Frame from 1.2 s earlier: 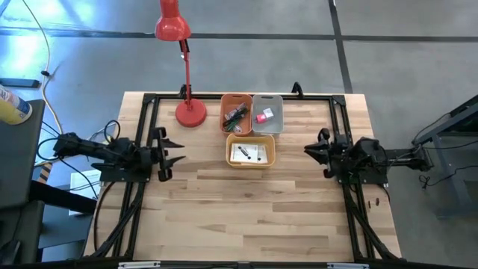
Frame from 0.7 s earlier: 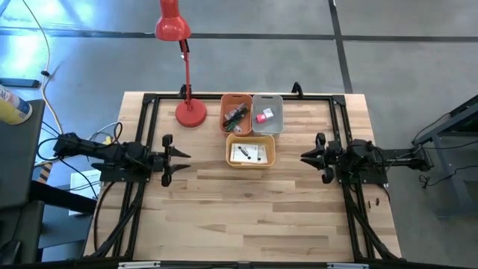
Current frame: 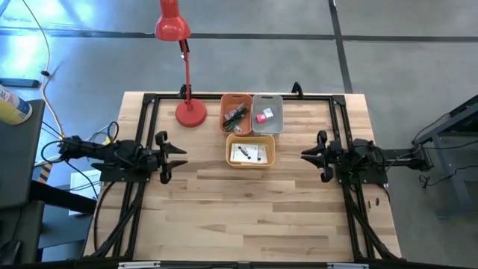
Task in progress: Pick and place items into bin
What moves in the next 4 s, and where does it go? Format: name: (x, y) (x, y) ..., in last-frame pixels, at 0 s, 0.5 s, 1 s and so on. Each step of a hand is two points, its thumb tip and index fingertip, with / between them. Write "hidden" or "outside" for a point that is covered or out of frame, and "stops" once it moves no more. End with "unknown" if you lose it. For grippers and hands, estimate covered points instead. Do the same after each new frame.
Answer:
human hand: outside outside outside outside outside (1, 253)/(17, 253) (2, 257)/(18, 252) (3, 261)/(18, 252) (4, 264)/(19, 252)

